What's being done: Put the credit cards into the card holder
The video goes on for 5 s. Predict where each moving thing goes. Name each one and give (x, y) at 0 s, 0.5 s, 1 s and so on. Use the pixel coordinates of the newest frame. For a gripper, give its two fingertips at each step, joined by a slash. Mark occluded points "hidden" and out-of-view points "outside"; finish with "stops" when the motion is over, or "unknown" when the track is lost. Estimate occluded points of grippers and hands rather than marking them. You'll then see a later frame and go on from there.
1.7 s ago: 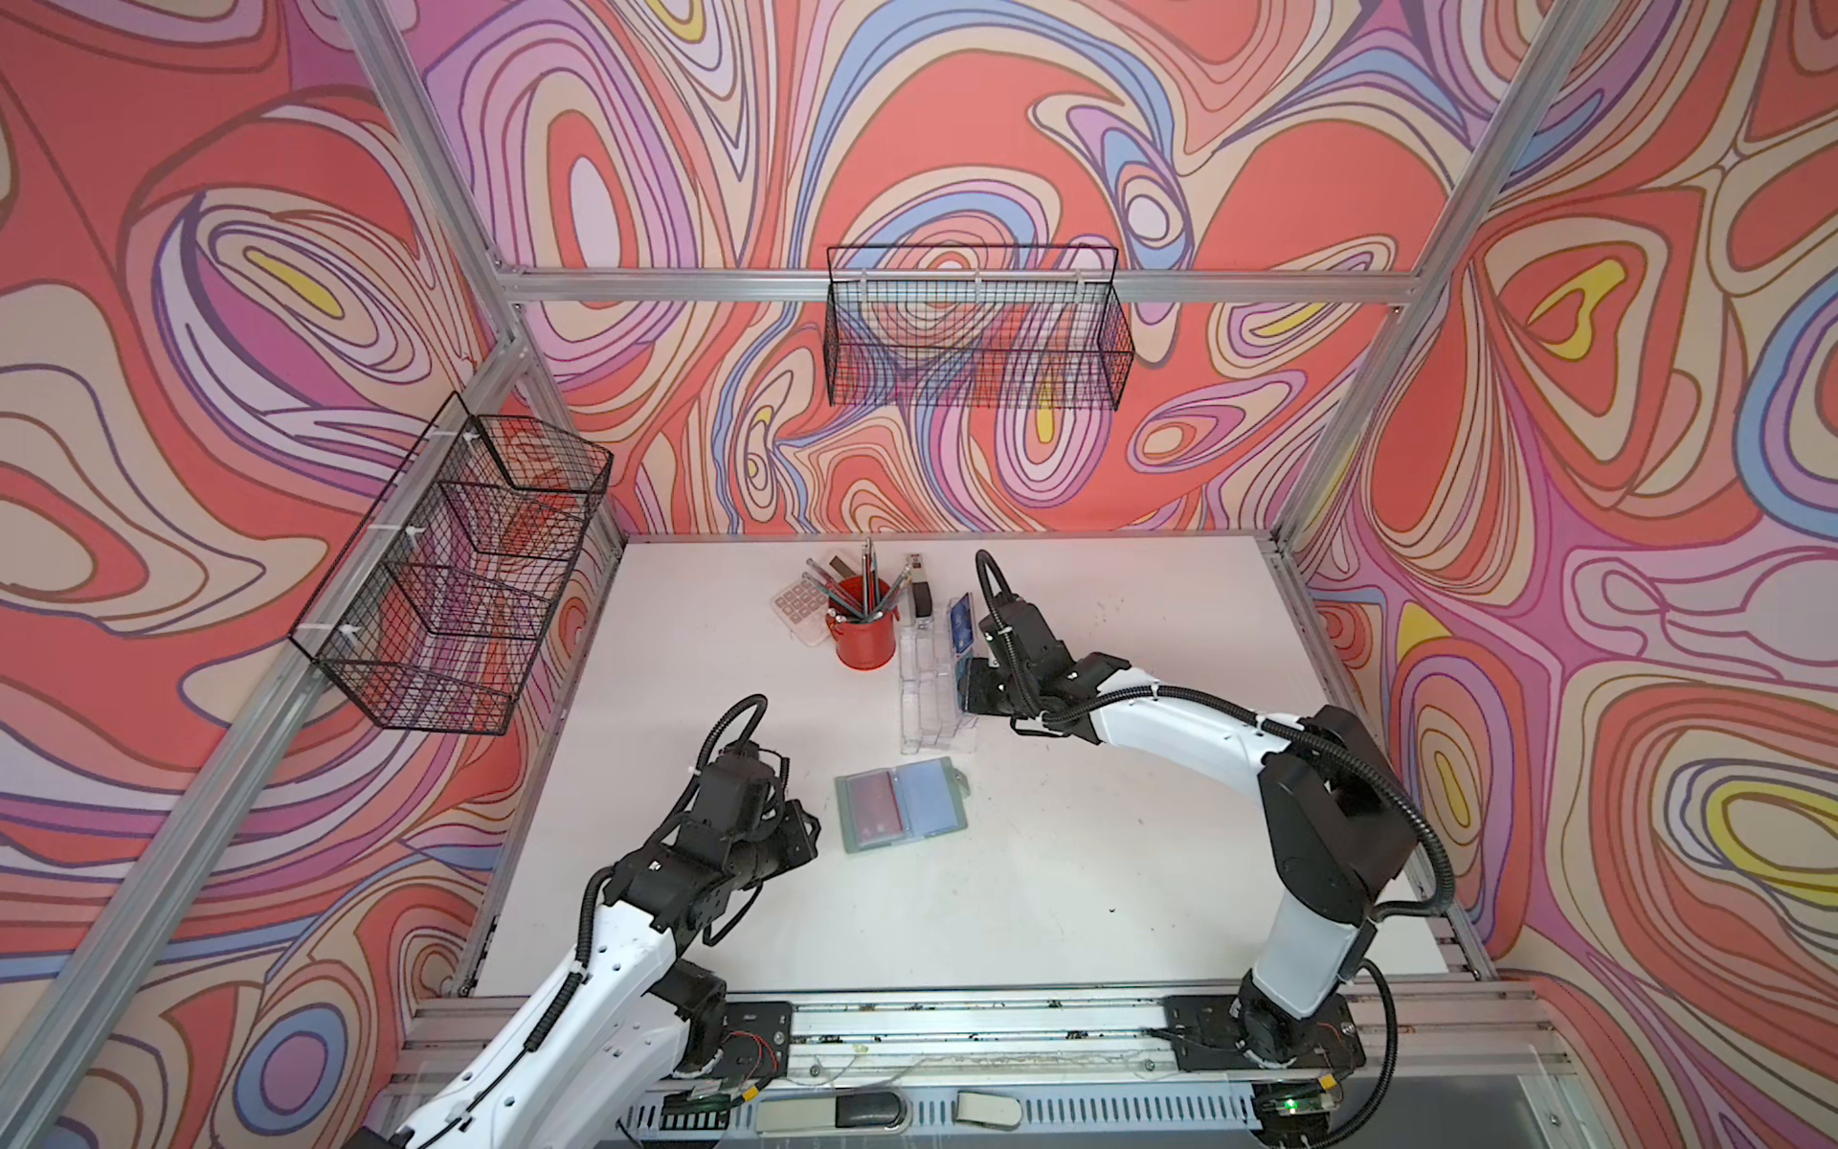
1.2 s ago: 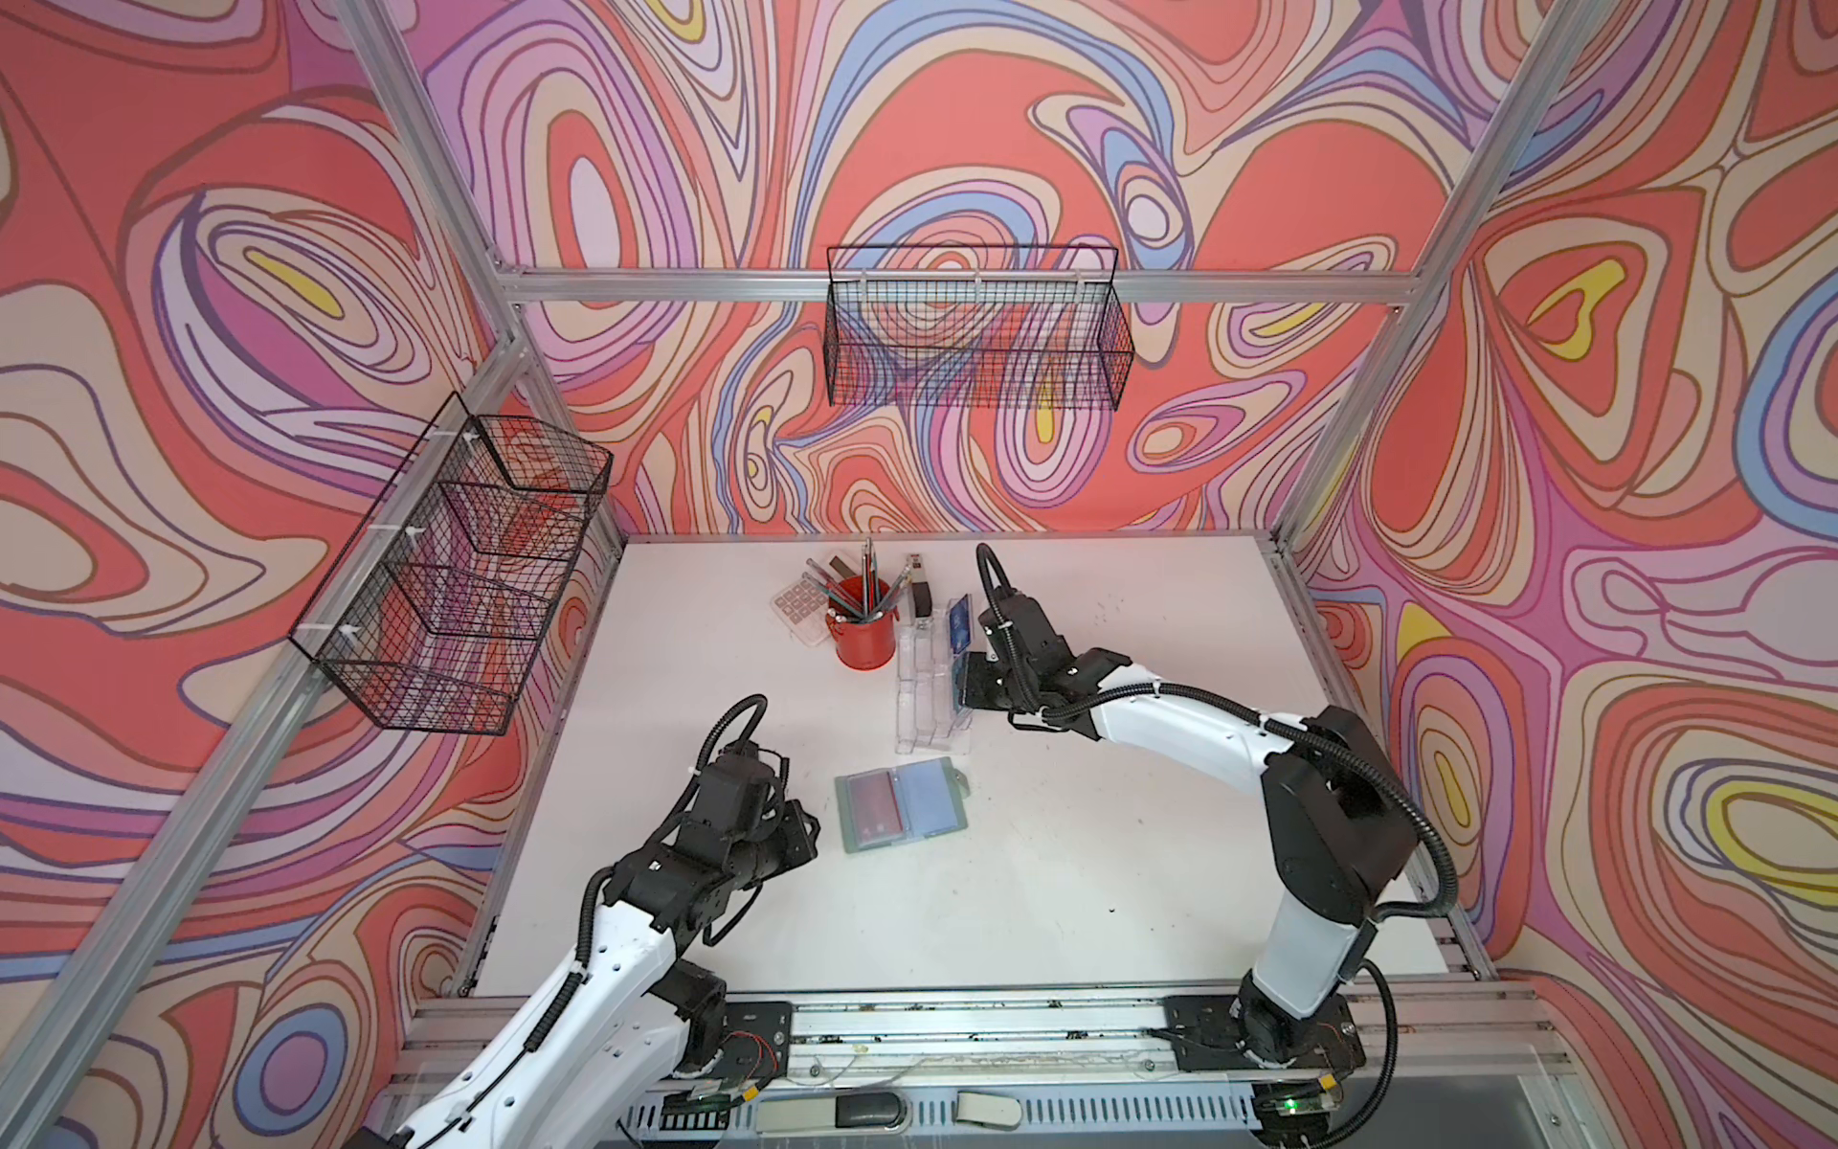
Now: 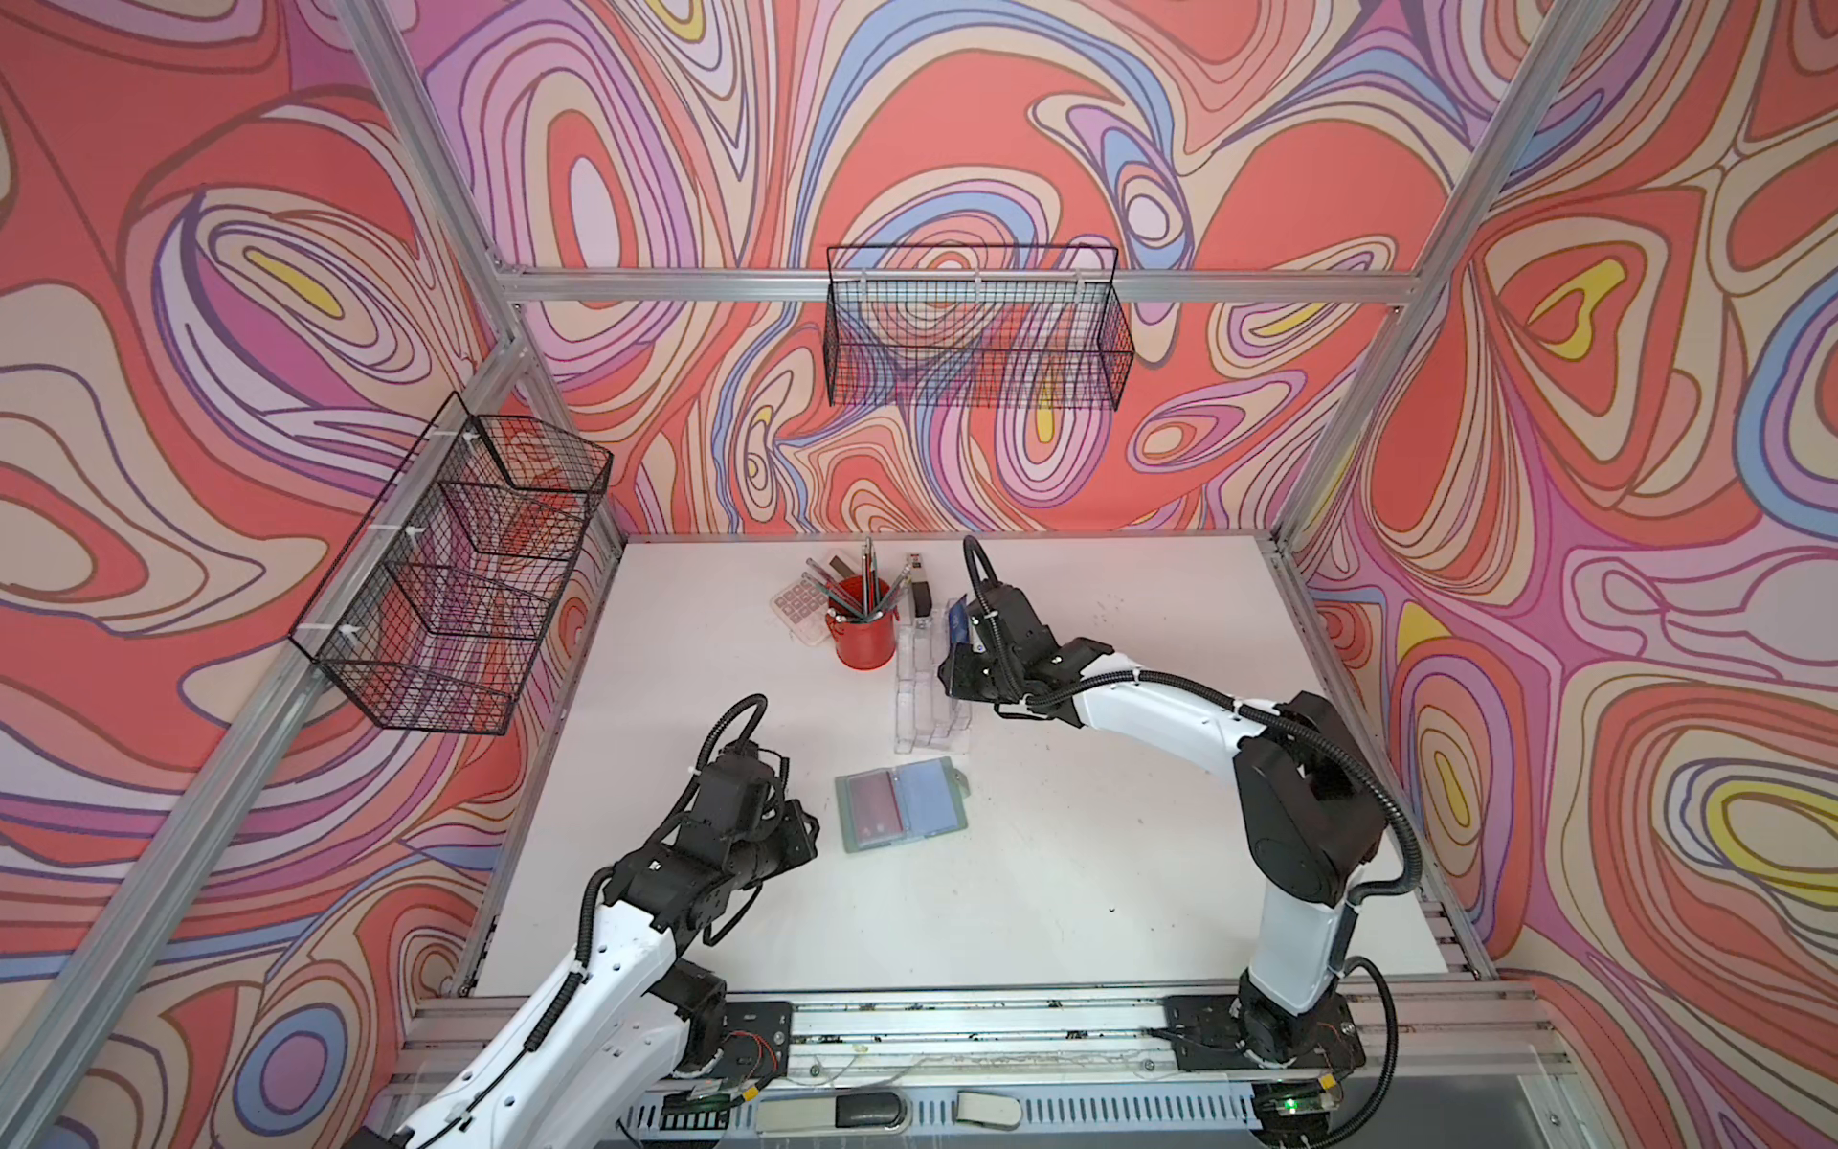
pale pink credit card: (951, 721) (948, 721) (936, 721) (935, 723) (937, 725) (954, 731) (974, 732) (986, 728) (936, 759) (908, 773) (909, 776)
clear acrylic stand with blue cards: (930, 678) (930, 678) (922, 681) (920, 681) (921, 677) (933, 660) (944, 645) stops
robot's right gripper: (939, 671)/(957, 673) (942, 667)/(957, 669) (950, 665)/(953, 665) (972, 657)/(972, 657) (905, 741)/(905, 741) (937, 729)/(937, 729) (971, 710)/(971, 710) (996, 692)/(996, 692) (931, 744)/(931, 744) (905, 764)/(905, 764) (902, 769)/(902, 769)

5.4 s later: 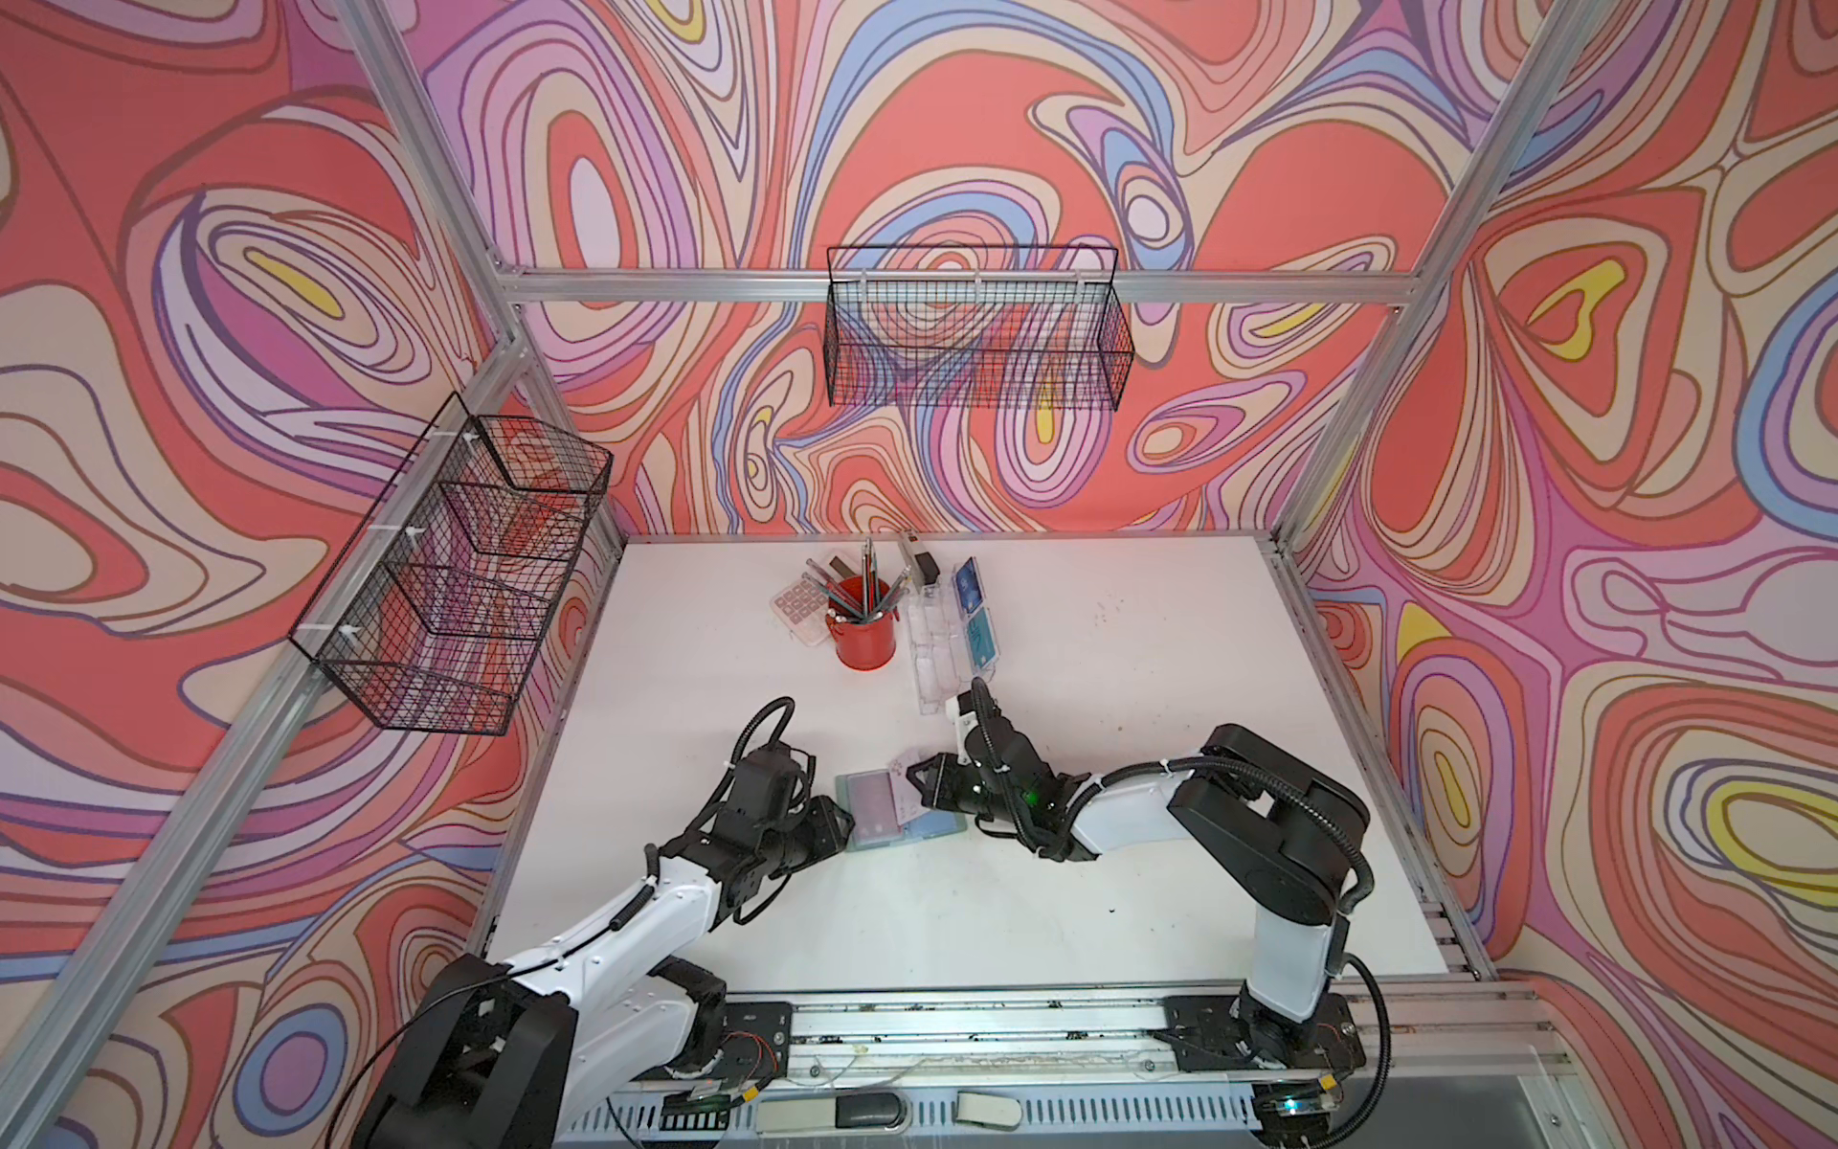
pale pink credit card: (910, 778) (913, 781) (905, 787) (902, 790) (896, 793) (896, 793) (893, 796) (899, 801) (897, 803) (891, 805) (881, 808)
robot's right gripper: (908, 772)/(908, 772) (910, 774)/(910, 774) (900, 780)/(900, 780) (899, 786)/(899, 786) (890, 787)/(890, 787) (892, 783)/(892, 783) (890, 789)/(891, 789) (903, 773)/(930, 777) (906, 789)/(934, 793) (884, 795)/(905, 797) (876, 803)/(895, 804)

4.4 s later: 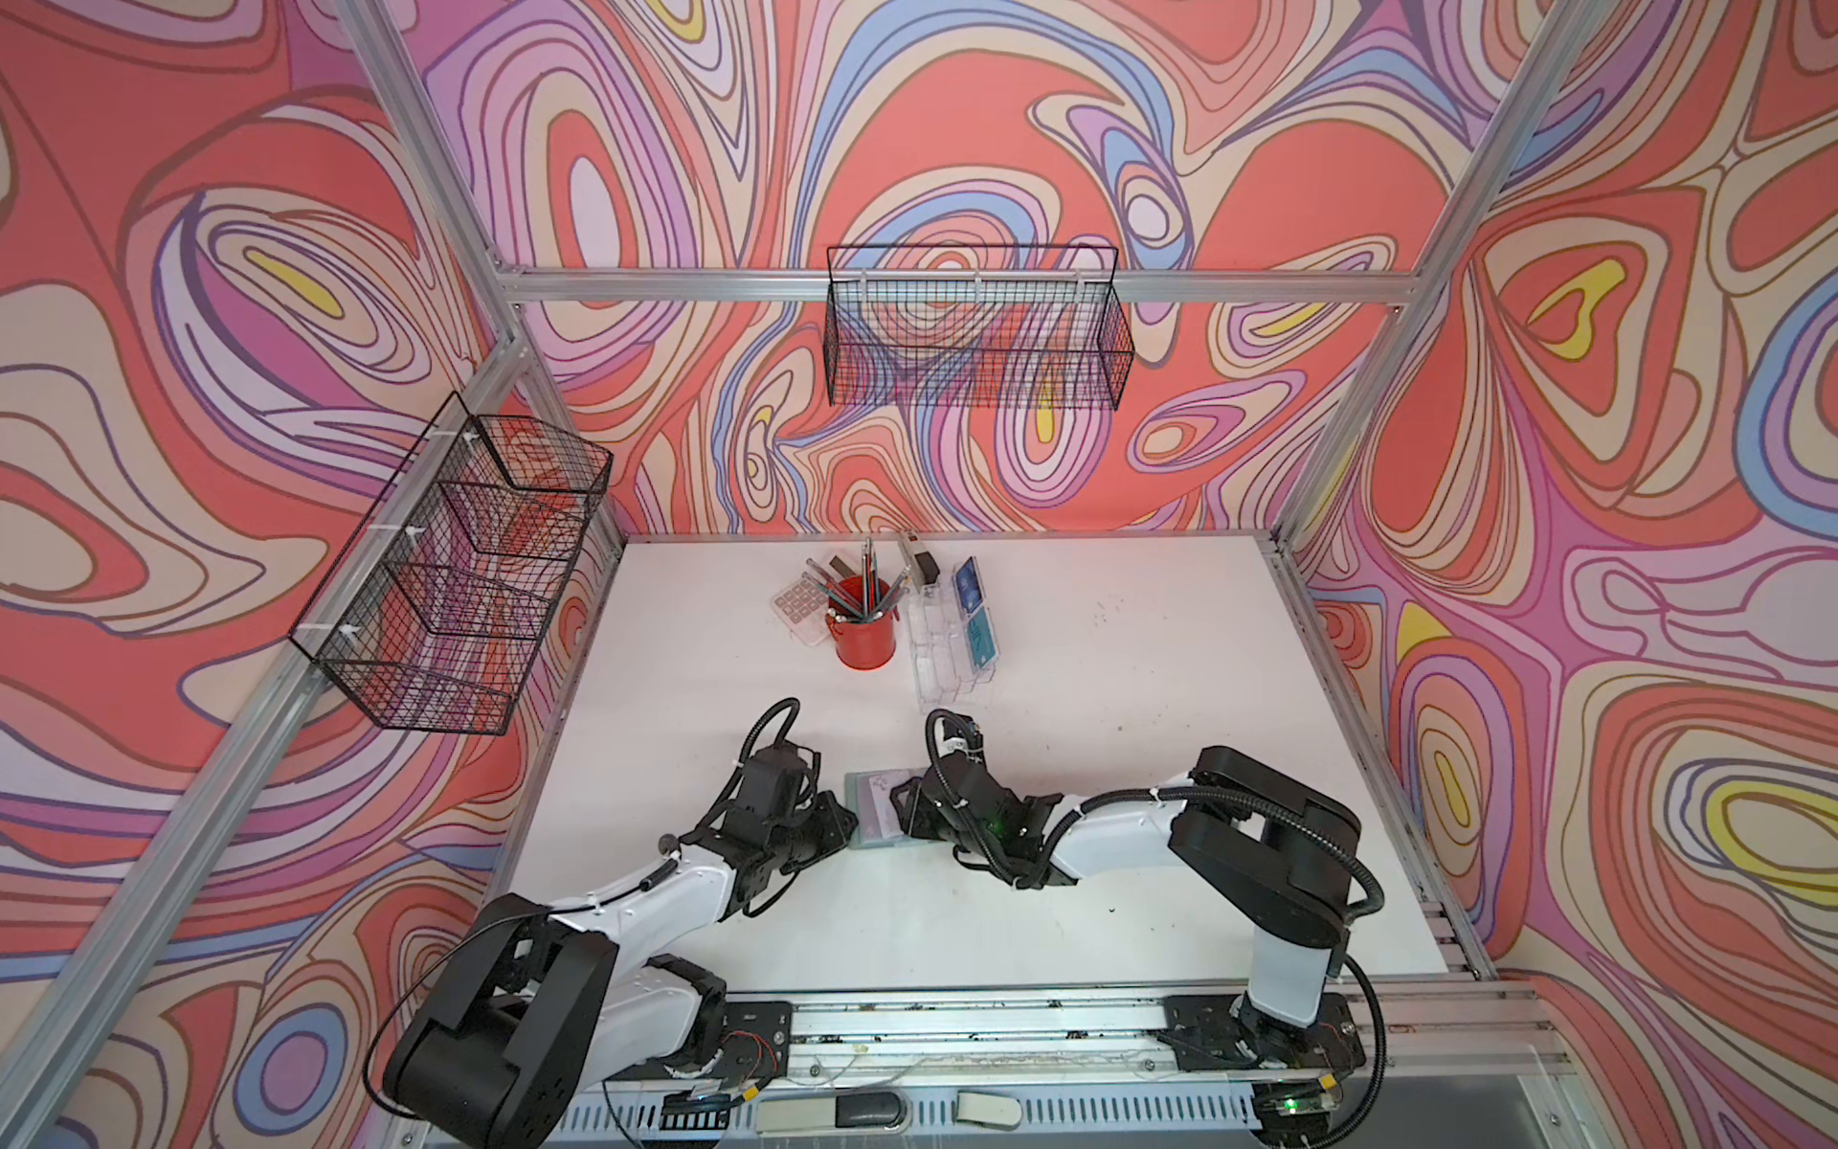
robot's left gripper: (849, 824)/(857, 820) (848, 827)/(856, 823) (825, 825)/(842, 817) (841, 822)/(860, 813) (840, 824)/(859, 815) (839, 825)/(858, 816) (857, 818)/(874, 809) (870, 808)/(887, 799) (889, 804)/(908, 795) stops
robot's right gripper: (891, 794)/(913, 797) (875, 802)/(895, 803) (928, 768)/(956, 770) (954, 783)/(974, 781) (948, 782)/(962, 781) (956, 781)/(956, 781) (943, 795)/(943, 795) (923, 800)/(923, 800) (914, 804)/(914, 804) (939, 807)/(939, 807) (961, 798)/(961, 798)

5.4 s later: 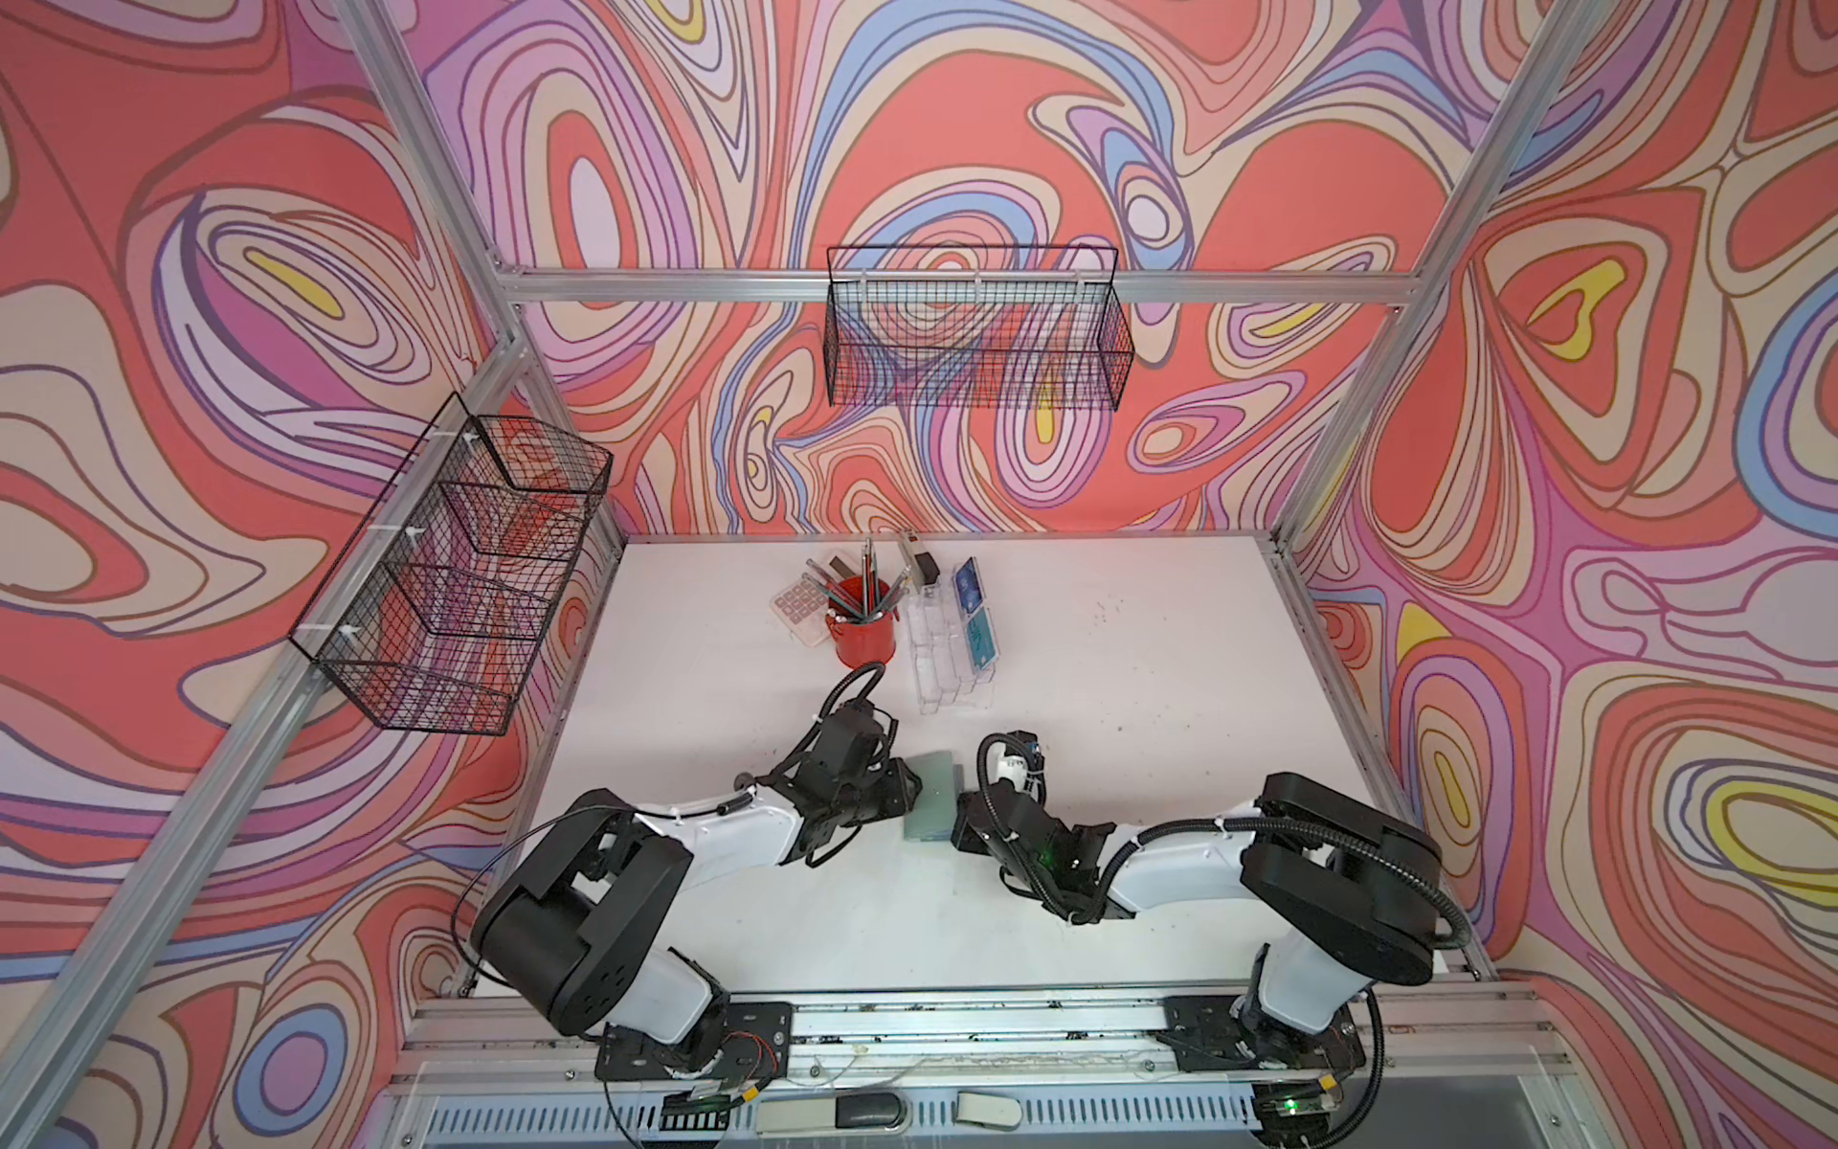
robot's left gripper: (905, 788)/(922, 784) (904, 791)/(921, 788) (908, 792)/(926, 790) (911, 792)/(928, 789) (912, 793)/(929, 790) (911, 809)/(925, 803) (919, 824)/(931, 817) stops

